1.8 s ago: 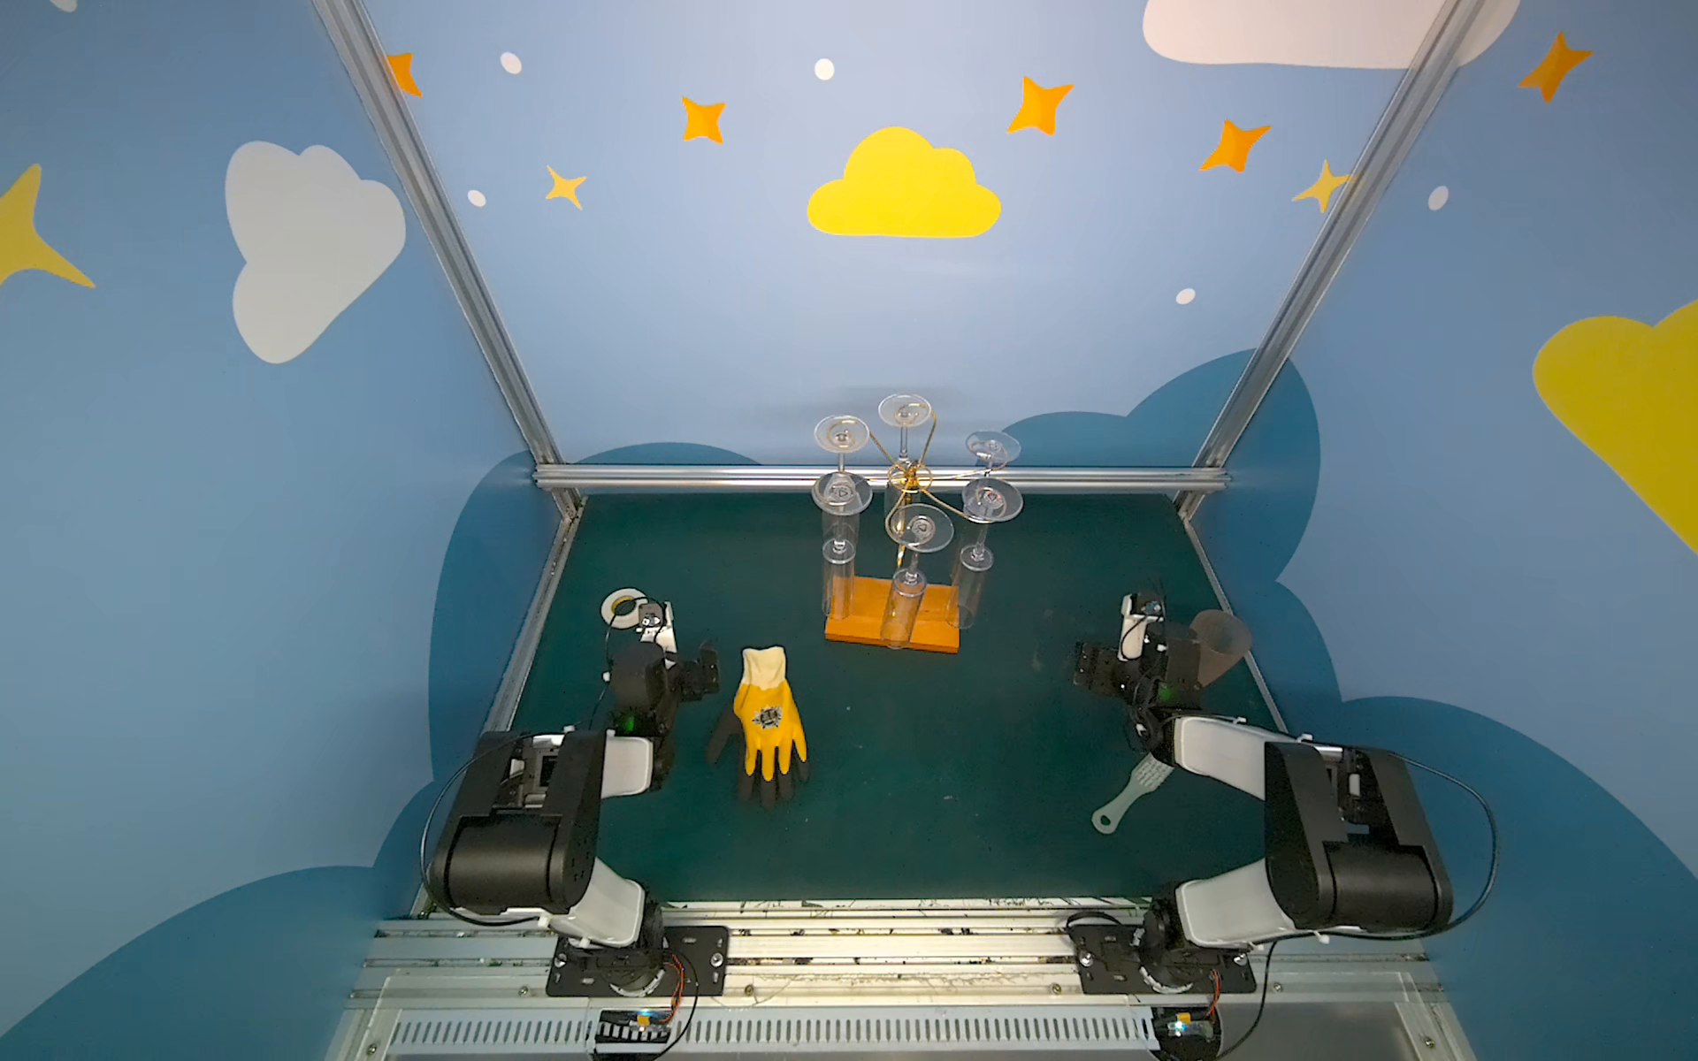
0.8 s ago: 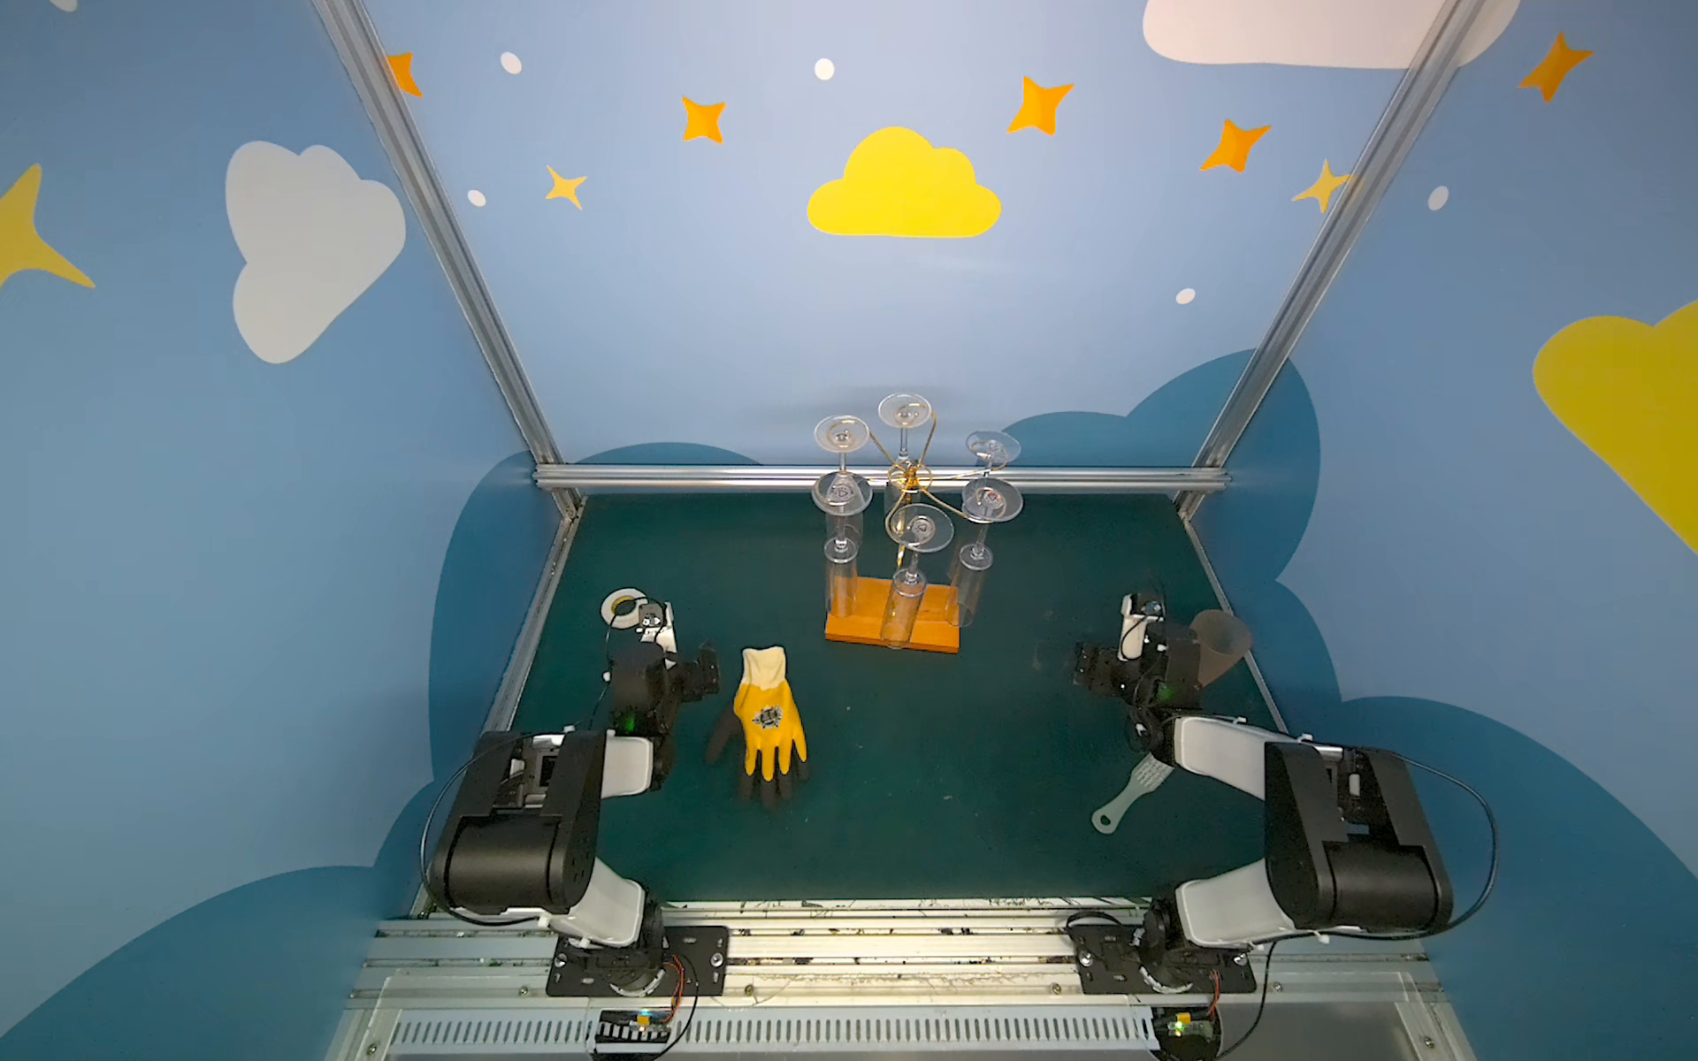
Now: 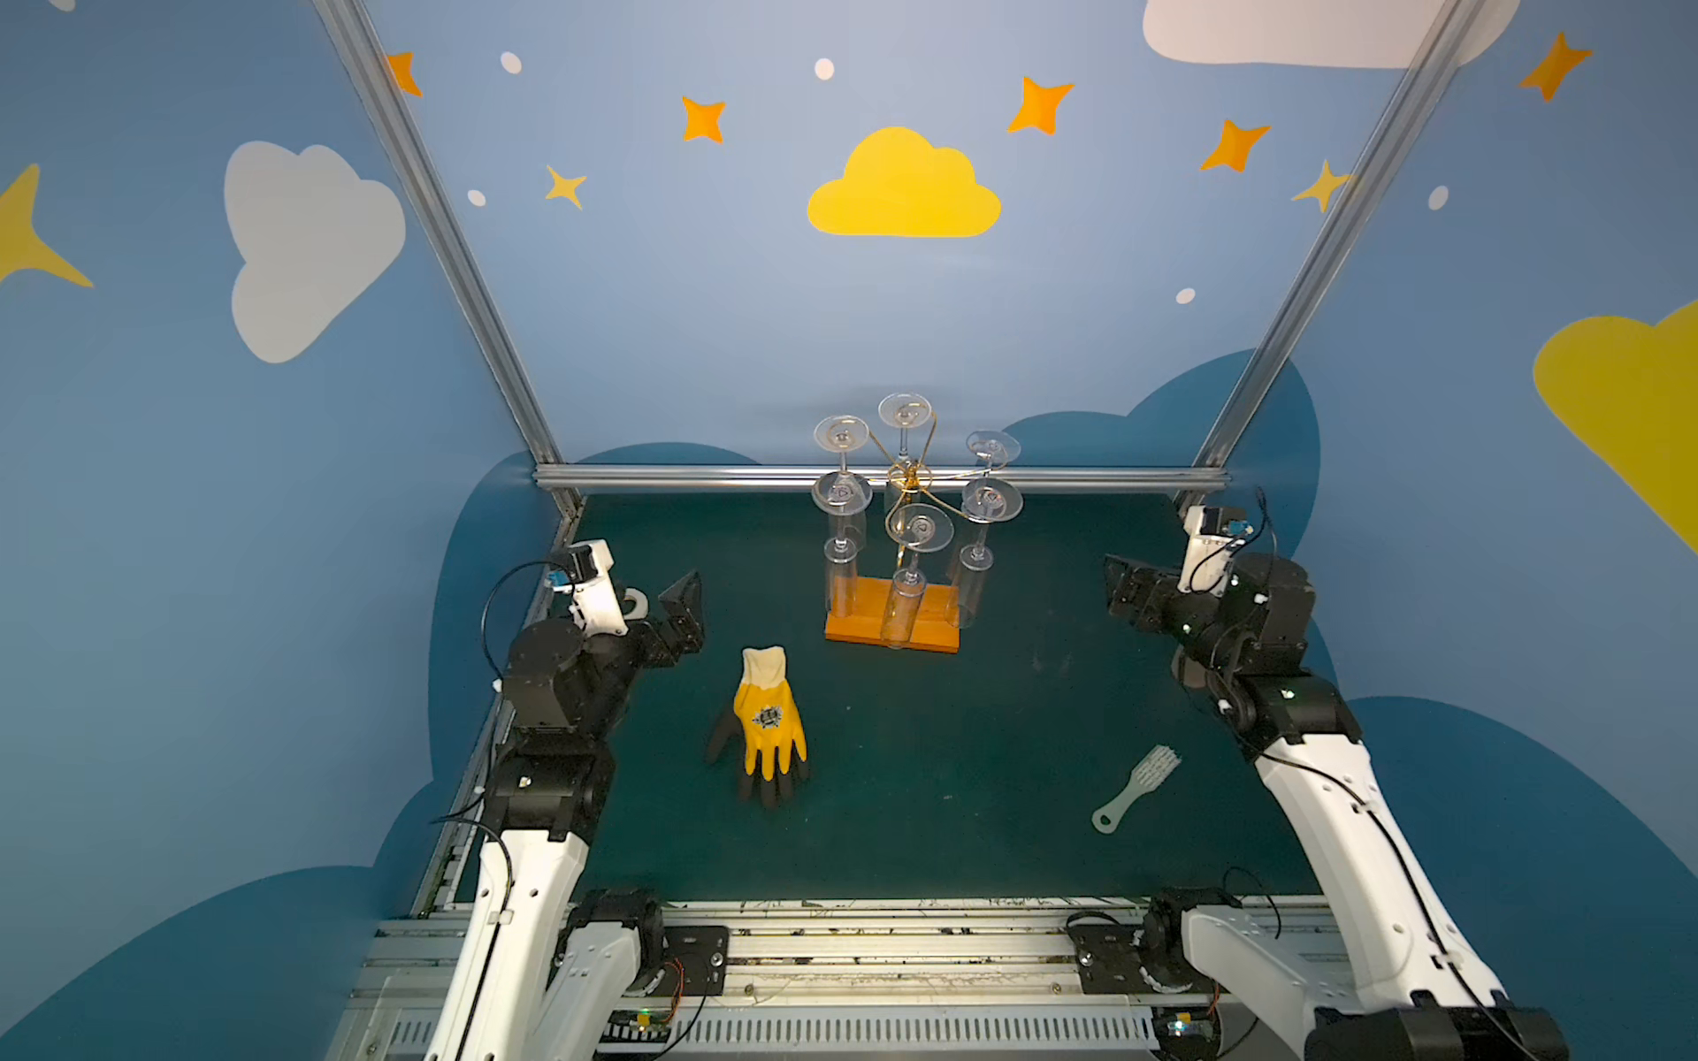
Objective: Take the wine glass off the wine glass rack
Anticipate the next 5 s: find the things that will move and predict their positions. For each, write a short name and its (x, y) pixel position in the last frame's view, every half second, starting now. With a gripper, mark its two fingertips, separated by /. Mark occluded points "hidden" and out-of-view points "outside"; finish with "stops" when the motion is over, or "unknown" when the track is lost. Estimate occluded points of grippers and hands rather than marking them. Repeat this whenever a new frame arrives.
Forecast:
left gripper: (698, 570)/(669, 586) (776, 546)/(742, 551) (818, 528)/(788, 525) (841, 512)/(815, 507) (849, 504)/(827, 500) (851, 505)/(835, 499) (849, 506)/(840, 501) (847, 507)/(839, 501) (841, 503)/(833, 498) (834, 498)/(826, 493) (835, 483)/(827, 478)
right gripper: (1106, 554)/(1141, 565) (1083, 544)/(1121, 549) (1068, 552)/(1107, 551) stops

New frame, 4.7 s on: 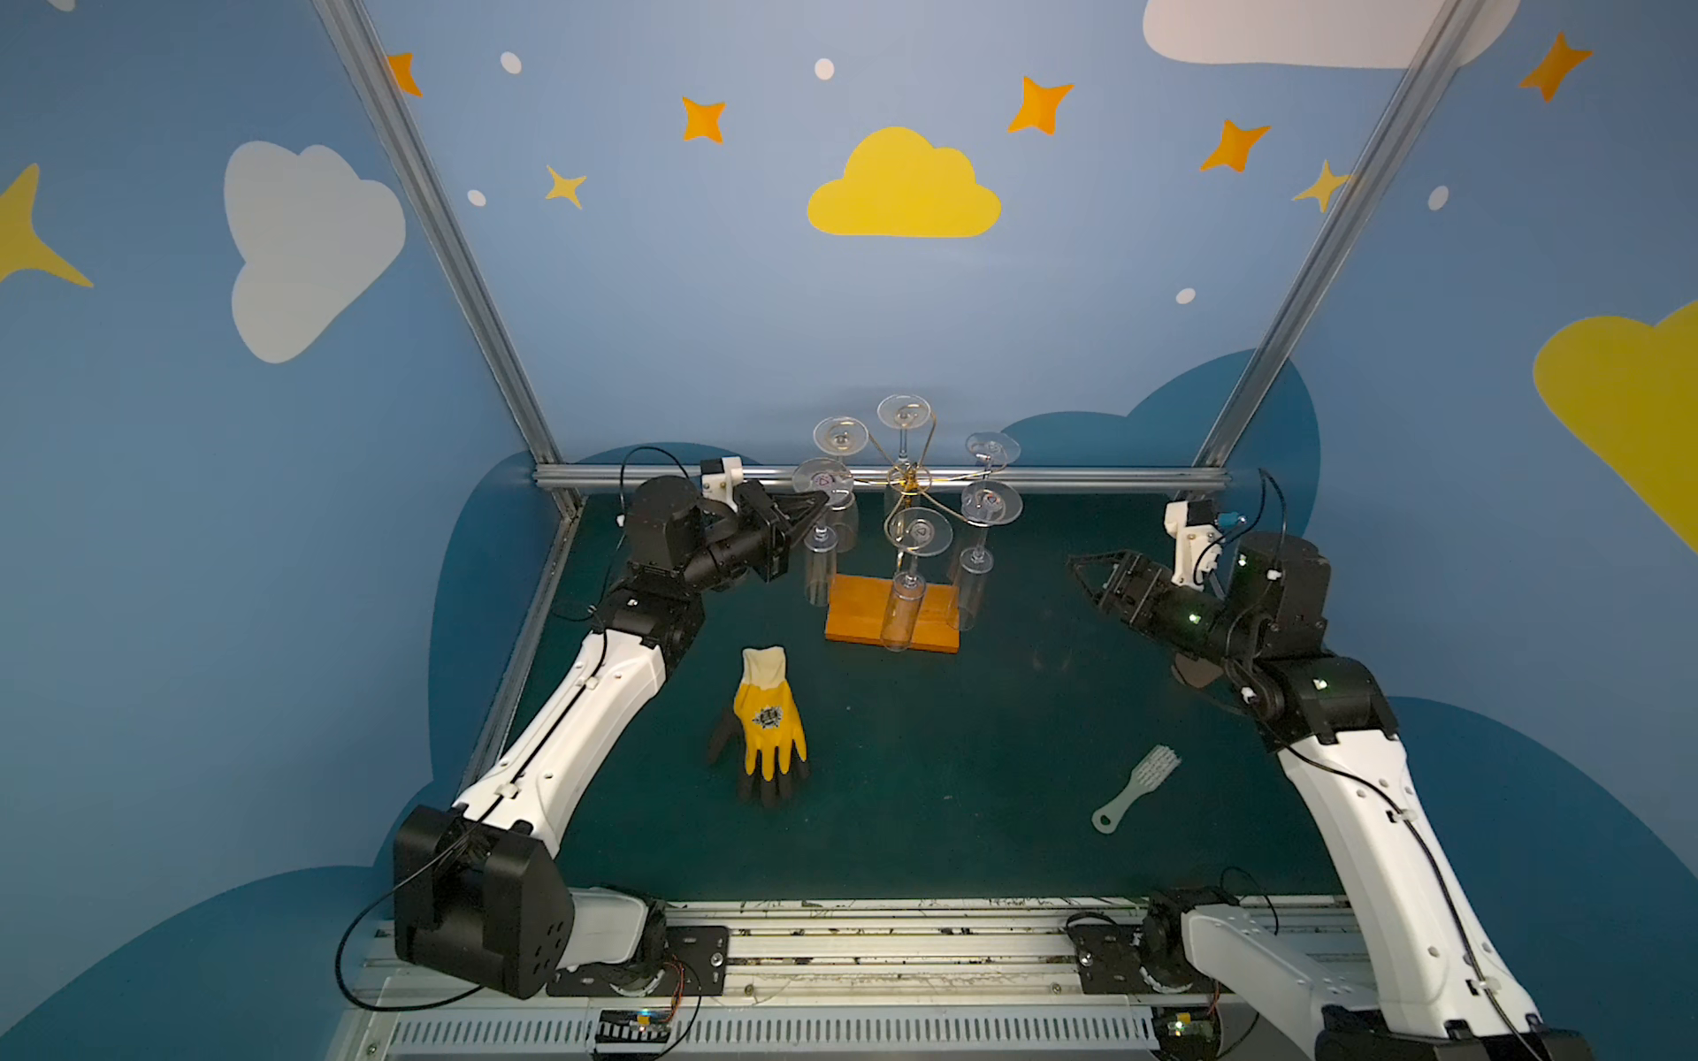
clear wine glass: (820, 541) (828, 523) (857, 516) (873, 523) (851, 551) (804, 576) (722, 562) (719, 496) (779, 445) (827, 442) (872, 451)
left gripper: (830, 496)/(823, 491) (838, 475)/(830, 469) (869, 473)/(861, 467) (883, 480)/(875, 475) (867, 514)/(859, 509) (825, 560)/(817, 554) (769, 554)/(761, 546) (772, 525)/(764, 517) (830, 523)/(822, 515) (869, 544)/(862, 536) (905, 570)/(899, 562)
right gripper: (1072, 560)/(1112, 554) (1074, 560)/(1112, 554) (1074, 560)/(1112, 554) (1072, 557)/(1112, 552) (1070, 553)/(1110, 549) (1067, 544)/(1106, 541) (1051, 512)/(1090, 509) (1035, 477)/(1072, 475) (1002, 444)/(1039, 437) (964, 469)/(998, 454) (925, 507)/(954, 485)

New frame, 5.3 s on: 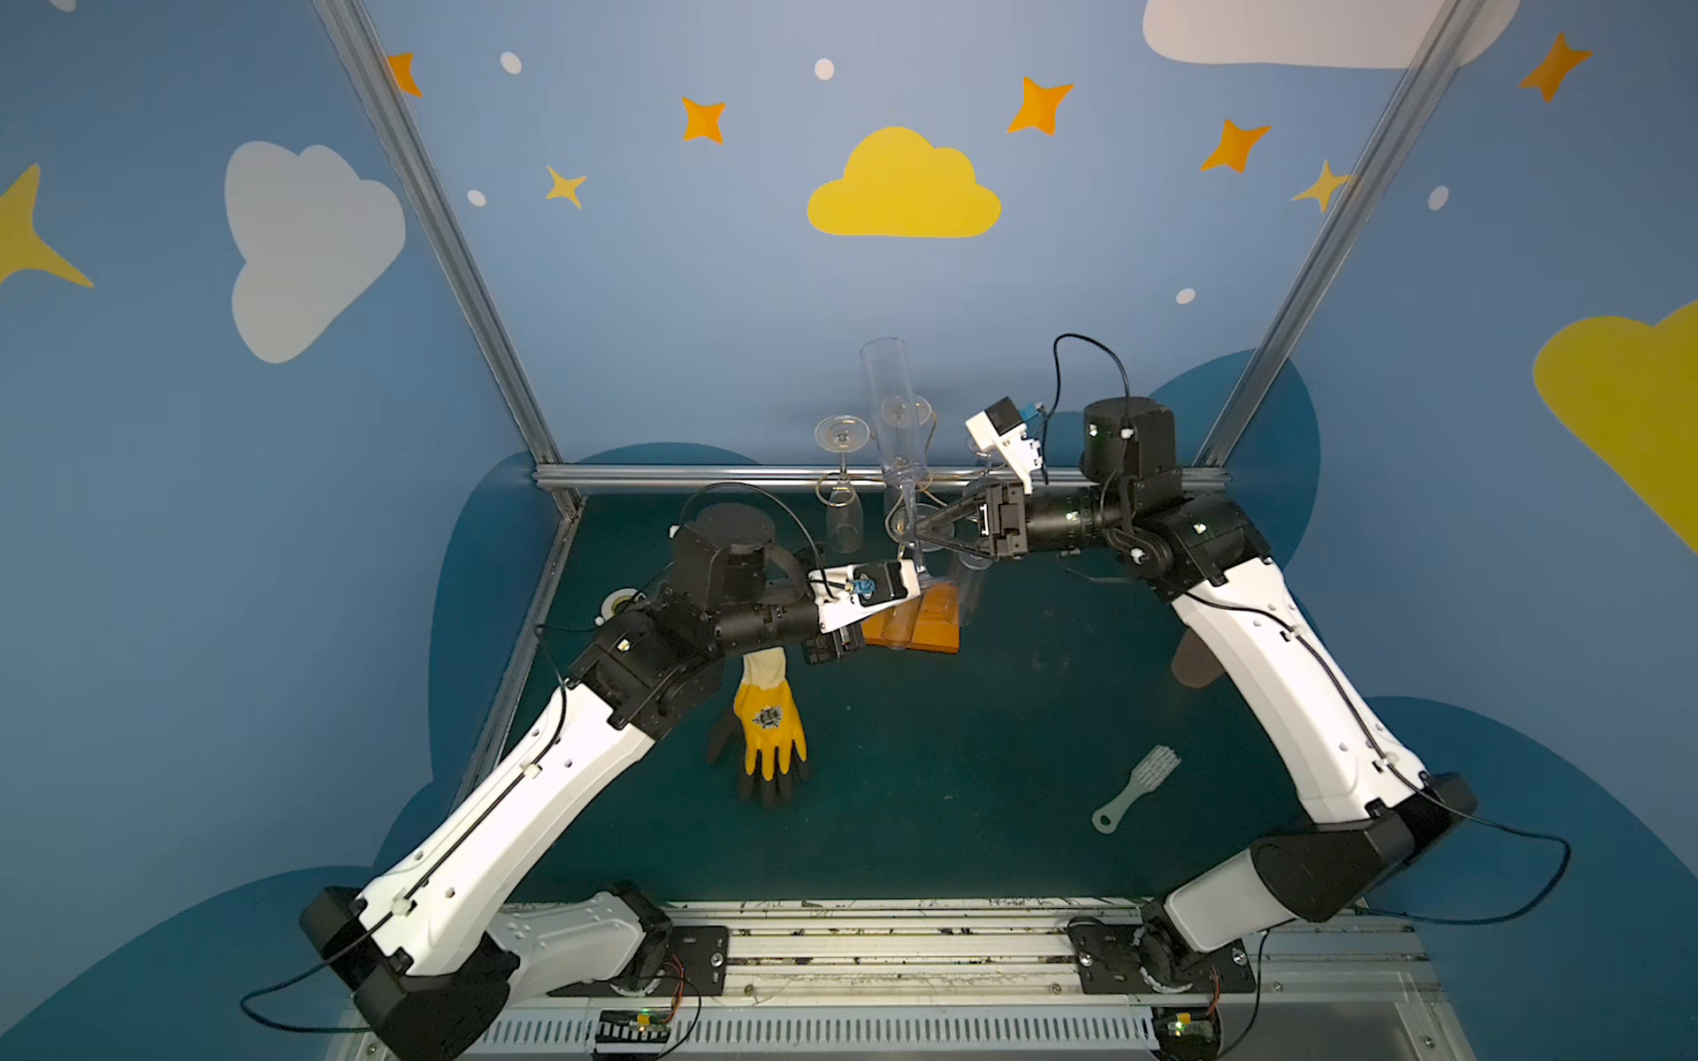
clear wine glass: (899, 456) (898, 462) (897, 468) (917, 463) (971, 466) (1006, 501) (994, 511) (963, 520) (931, 541) (905, 568) (883, 590)
left gripper: (926, 586)/(921, 578) (931, 591)/(923, 579) (936, 596)/(925, 580) (926, 618)/(900, 572) (914, 632)/(862, 552) (930, 603)/(873, 542) (946, 585)/(896, 544) (952, 570)/(911, 541) (944, 555)/(904, 534) (929, 538)/(885, 526) (915, 526)/(868, 522)
right gripper: (902, 530)/(929, 504) (901, 536)/(920, 515) (900, 541)/(912, 526) (919, 541)/(926, 531) (969, 554)/(978, 546) (1002, 586)/(1012, 578) (989, 593)/(1000, 585) (964, 605)/(973, 597) (941, 625)/(949, 617) (922, 646)/(930, 637) (906, 665)/(918, 651)

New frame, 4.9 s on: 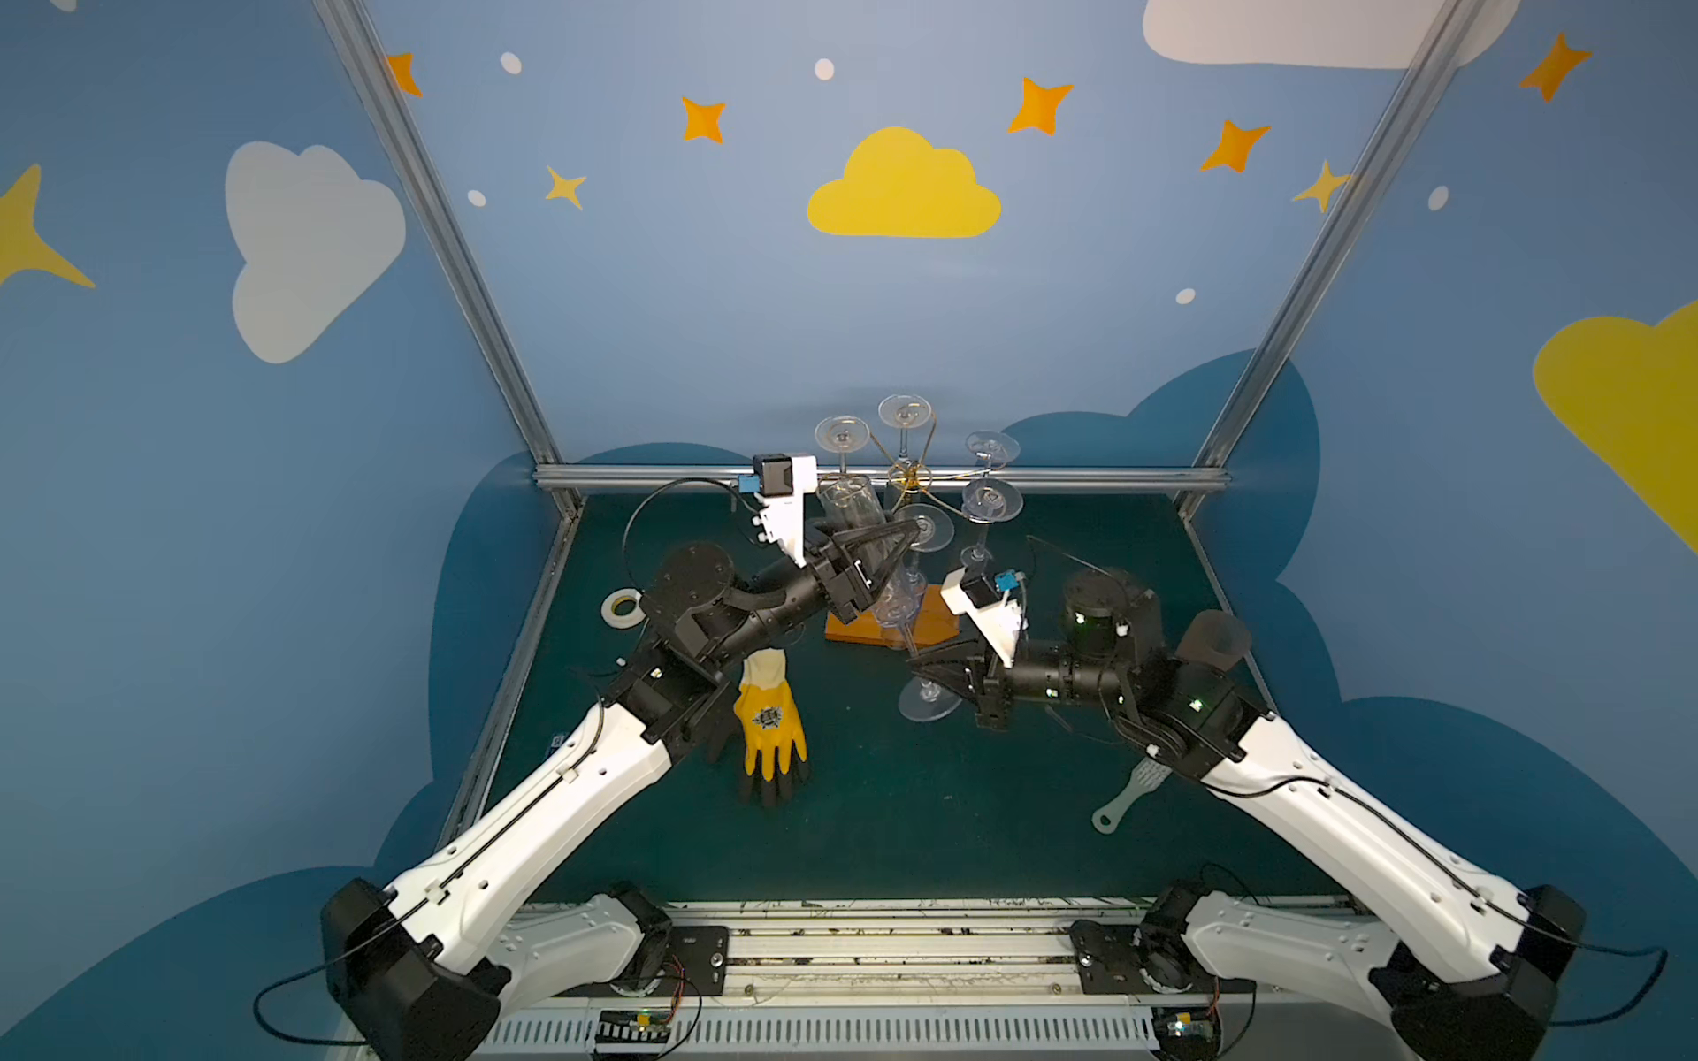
clear wine glass: (883, 589) (852, 600) (780, 621) (737, 602) (745, 543) (761, 513) stops
left gripper: (918, 525)/(870, 520) (883, 539)/(837, 537) (817, 568)/(767, 568) (761, 547)/(718, 548) (766, 492)/(729, 495) (785, 469)/(748, 472) (790, 473)/(750, 475) (796, 478)/(745, 474) (795, 474)/(732, 464) (779, 452)/(713, 445) (765, 446)/(697, 443)
right gripper: (907, 663)/(915, 653) (923, 652)/(953, 624) (976, 610)/(1027, 568) (983, 594)/(1037, 560) (993, 576)/(1049, 551) (1000, 566)/(1056, 545) (1002, 563)/(1058, 543) (1008, 558)/(1063, 539) (1015, 552)/(1071, 535) (1026, 548)/(1082, 532) (1029, 544)/(1083, 531)

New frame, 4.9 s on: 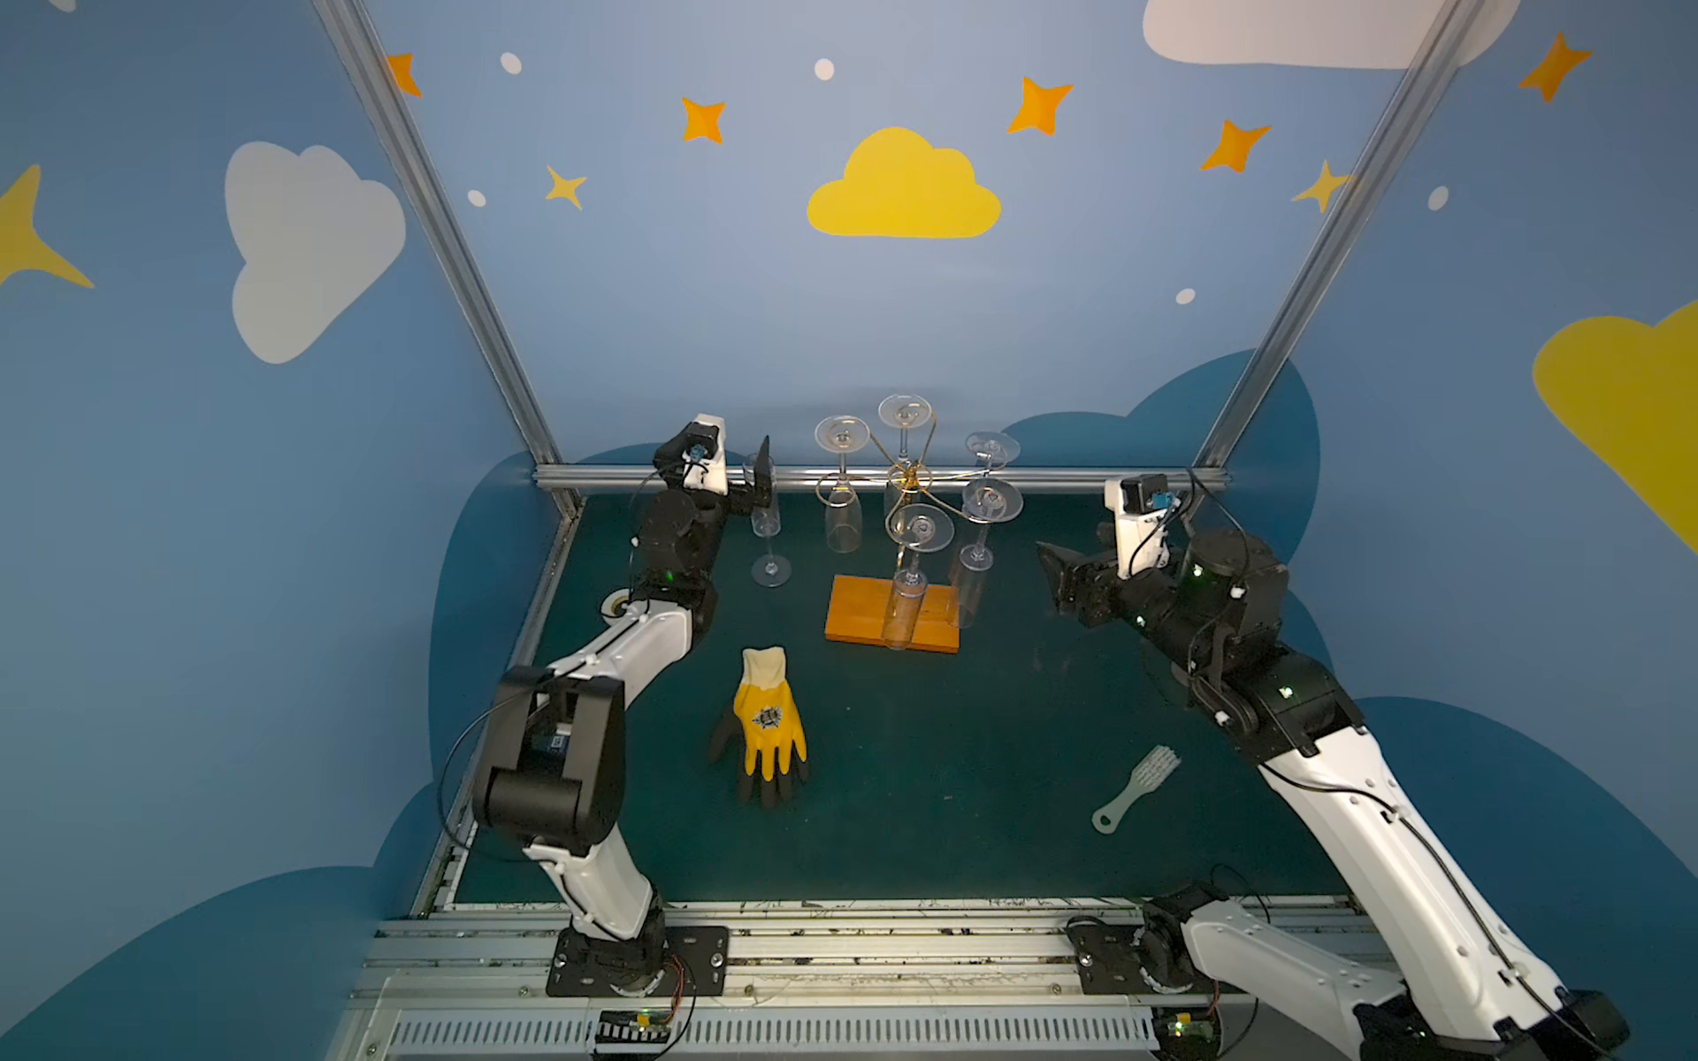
left gripper: (767, 435)/(698, 430) (755, 491)/(693, 495) (744, 547)/(688, 560) (735, 592)/(684, 613) stops
right gripper: (1035, 544)/(1090, 530) (1004, 546)/(1054, 531) (974, 548)/(1017, 532) (948, 547)/(984, 531) (940, 539)/(971, 523) (937, 536)/(962, 520) (936, 535)/(953, 523) stops

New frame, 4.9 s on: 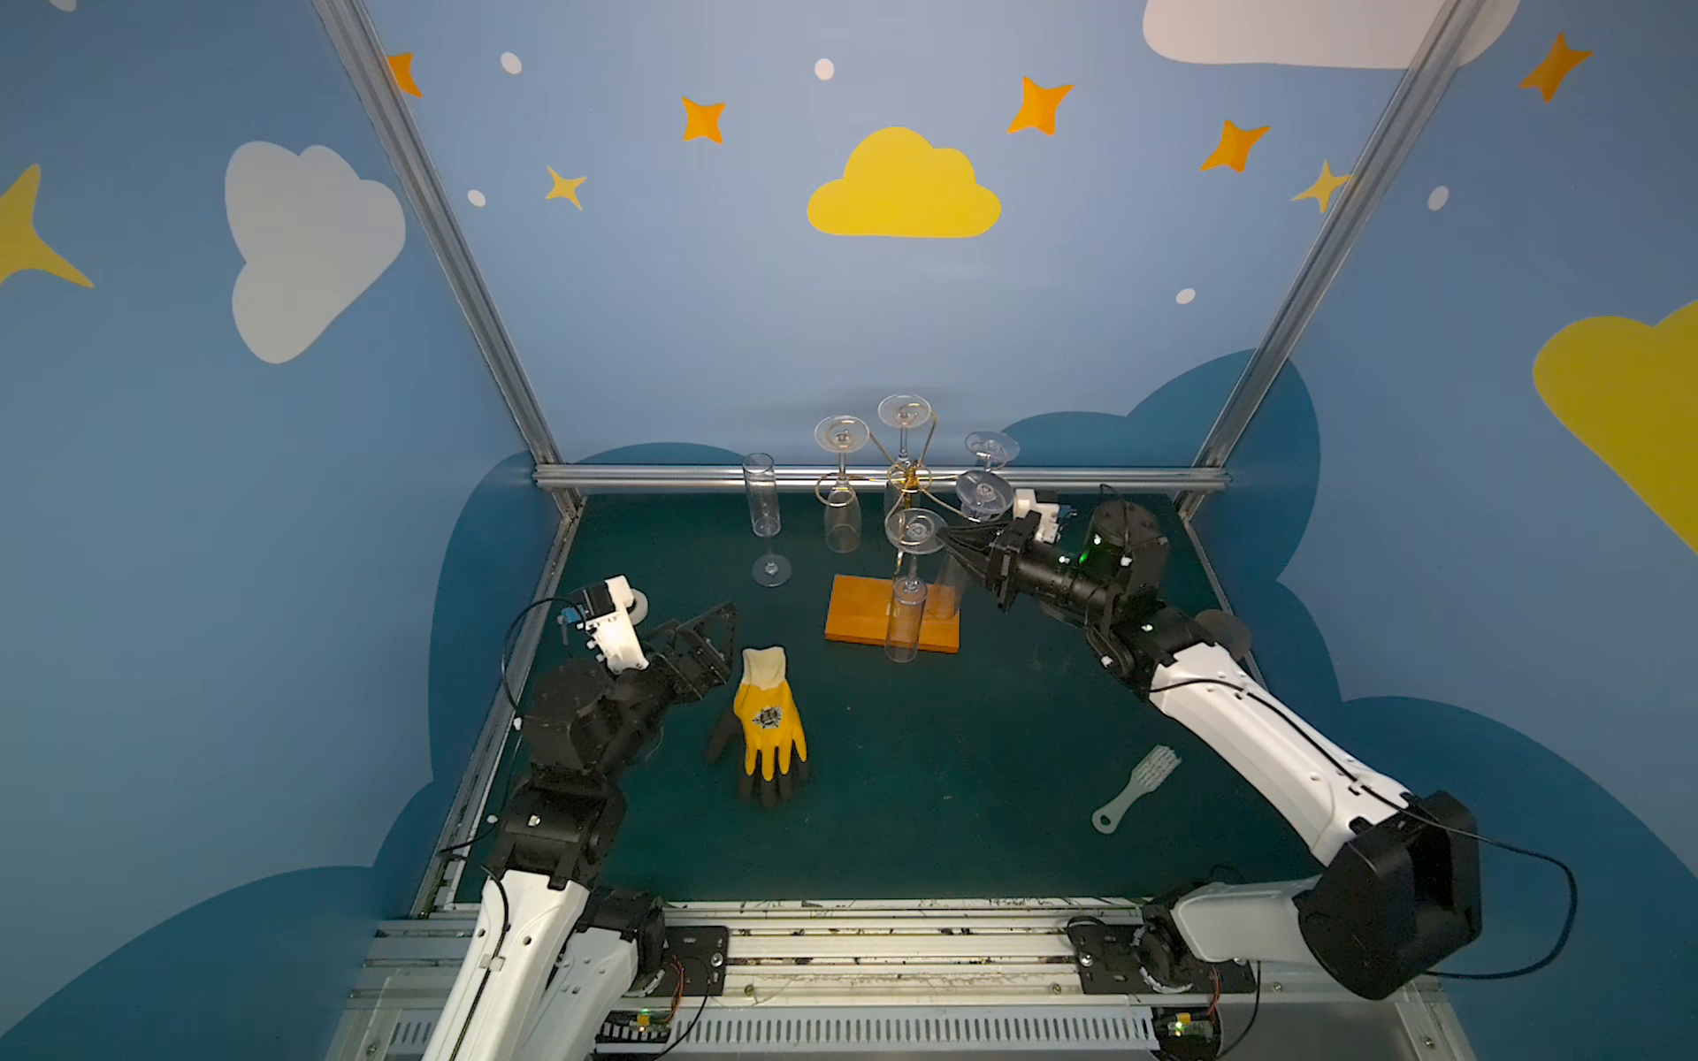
clear wine glass: (910, 584) (908, 582) (901, 573) (893, 561) (906, 557) (944, 553) (995, 534) (1046, 516) (1003, 447) (928, 421) (907, 432)
left gripper: (732, 605)/(676, 621) (730, 605)/(675, 623) (728, 606)/(674, 624) (727, 608)/(674, 627) (730, 613)/(674, 629) (732, 603)/(677, 619) (744, 554)/(695, 570) (756, 506)/(713, 522) (826, 480)/(787, 482) (911, 489)/(880, 481) (937, 515)/(913, 501)
right gripper: (937, 533)/(945, 525) (935, 531)/(943, 523) (926, 523)/(934, 515) (917, 511)/(925, 503) (930, 507)/(938, 499) (966, 508)/(974, 500) (1007, 513)/(1015, 505) (1048, 519)/(1056, 511) (1006, 515)/(1013, 507) (942, 547)/(945, 539) (929, 570)/(931, 562)

